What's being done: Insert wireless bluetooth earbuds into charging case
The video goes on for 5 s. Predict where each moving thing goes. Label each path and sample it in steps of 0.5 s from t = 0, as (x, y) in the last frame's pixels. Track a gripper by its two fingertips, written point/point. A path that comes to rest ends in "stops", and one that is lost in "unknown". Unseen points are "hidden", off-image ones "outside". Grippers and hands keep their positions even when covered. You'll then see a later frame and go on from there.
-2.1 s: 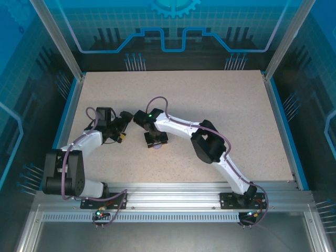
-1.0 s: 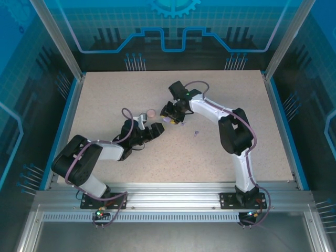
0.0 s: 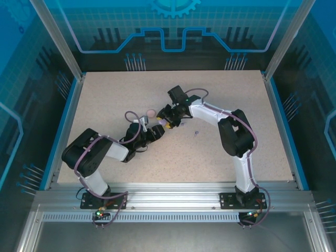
robot's left gripper: (156, 130)/(163, 127) (156, 128)/(162, 125) (154, 125)/(160, 122) (154, 125)/(160, 123) (157, 124)/(159, 122) (157, 124)/(160, 123) (165, 121)/(167, 121) (167, 124)/(169, 123) (166, 125)/(167, 125) (167, 122)/(168, 122) (168, 122)/(169, 122)
robot's right gripper: (159, 117)/(164, 123) (157, 118)/(162, 123) (156, 118)/(161, 124) (155, 120)/(160, 125) (155, 119)/(160, 125) (156, 104)/(166, 116) (179, 108)/(189, 116) (176, 118)/(184, 121) (171, 121)/(179, 124) (178, 122)/(184, 125) (176, 121)/(181, 123)

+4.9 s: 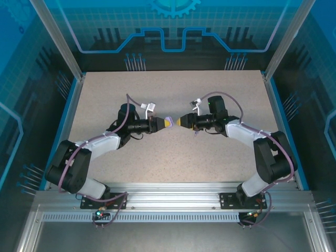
purple earbud charging case: (169, 122) (169, 123) (170, 123) (171, 120) (172, 114) (171, 116) (171, 119) (171, 120) (172, 121) (170, 120) (163, 117)
robot's left gripper: (168, 122)/(169, 122) (169, 123)/(170, 123) (170, 124)/(171, 123) (168, 125)/(174, 123) (154, 109)/(164, 107) (158, 111)/(166, 110) (165, 124)/(170, 123) (169, 124)/(172, 123) (171, 125)/(173, 124) (171, 125)/(172, 124) (165, 128)/(167, 128)
robot's right gripper: (178, 121)/(182, 123) (174, 122)/(177, 124) (173, 123)/(174, 123) (173, 122)/(173, 122) (176, 113)/(176, 113) (175, 112)/(175, 112) (175, 115)/(175, 115) (174, 115)/(174, 115) (174, 116)/(174, 116) (175, 116)/(179, 113) (192, 106)/(201, 105)

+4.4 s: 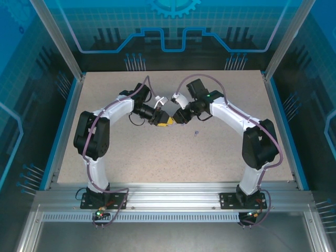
purple earbud charging case: (172, 121) (164, 118) (157, 115) (150, 112) (150, 113) (150, 114) (152, 114) (153, 115) stops
robot's left gripper: (171, 125)/(172, 124) (168, 128)/(169, 128) (163, 119)/(165, 121) (150, 112)/(154, 113) (150, 114)/(153, 114) (150, 115)/(154, 116) (152, 116)/(155, 117) (155, 115)/(158, 116) stops
robot's right gripper: (174, 117)/(176, 115) (190, 102)/(198, 100) (197, 122)/(206, 122) (186, 127)/(195, 126) (174, 115)/(183, 115) (176, 121)/(184, 121) (176, 124)/(185, 124) (179, 120)/(186, 119) (180, 124)/(185, 122) (182, 123)/(184, 122) (183, 122)/(183, 122)

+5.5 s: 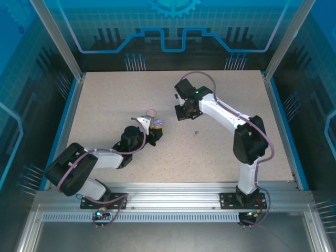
purple earbud charging case: (158, 123) (164, 115) (172, 107) (177, 101) (176, 101) (176, 100) (176, 100) (176, 101) stops
small purple earbud: hidden hidden hidden (180, 98) (177, 99) (176, 102) (176, 102) (176, 103) stops
robot's left gripper: (159, 124)/(162, 125) (165, 114)/(168, 117) (173, 105)/(176, 109) (177, 99)/(180, 103) (176, 99)/(180, 103) (177, 99)/(180, 102) (177, 99)/(180, 103) stops
robot's right gripper: (183, 113)/(183, 113) (186, 99)/(186, 99) (191, 90)/(191, 90) (183, 90)/(183, 90) (181, 91)/(181, 91) (181, 94)/(181, 94) (181, 94)/(181, 94) (181, 95)/(181, 95) (182, 96)/(182, 96) (180, 98)/(180, 98) (182, 99)/(182, 99)

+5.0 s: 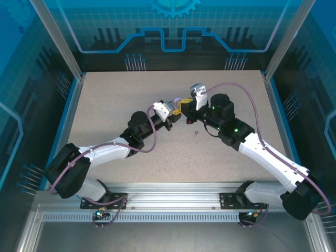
robot's right gripper: (182, 99)/(182, 99) (182, 100)/(182, 100) (179, 103)/(184, 101) (174, 102)/(187, 97) (197, 91)/(199, 91) (191, 101)/(191, 101) (178, 105)/(178, 105) (189, 97)/(189, 97) (184, 104)/(184, 104) (177, 103)/(177, 103) (187, 98)/(187, 98)

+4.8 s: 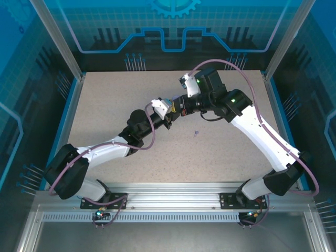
purple earbud charging case: (177, 101) (172, 106) (166, 110) (163, 113) (163, 113) (163, 114) (164, 114) (167, 113) (170, 112) (173, 108) (177, 103)
small purple earbud: hidden (172, 110) (168, 113) (165, 115) (164, 115) (165, 116) (165, 116) (168, 115) (171, 115) (175, 110) (179, 105)
small purple earbud: (196, 133) (196, 133) (196, 133) (196, 133) (196, 133) (196, 133) (196, 133) hidden hidden hidden (182, 98)
robot's left gripper: (177, 100)/(180, 104) (173, 105)/(176, 108) (165, 110)/(169, 113) (163, 113)/(166, 115) (163, 113)/(166, 115) (163, 113)/(166, 116) (163, 113)/(167, 116) (164, 114)/(167, 116) (168, 111)/(171, 114) (175, 102)/(178, 105) (178, 99)/(181, 103)
robot's right gripper: (175, 101)/(175, 101) (199, 109)/(210, 111) (197, 126)/(207, 128) (195, 129)/(202, 130) (195, 130)/(199, 130) (195, 130)/(199, 131) (196, 130)/(197, 130) (193, 125)/(194, 125) (195, 101)/(195, 101) (199, 86)/(199, 86) (191, 89)/(192, 89)

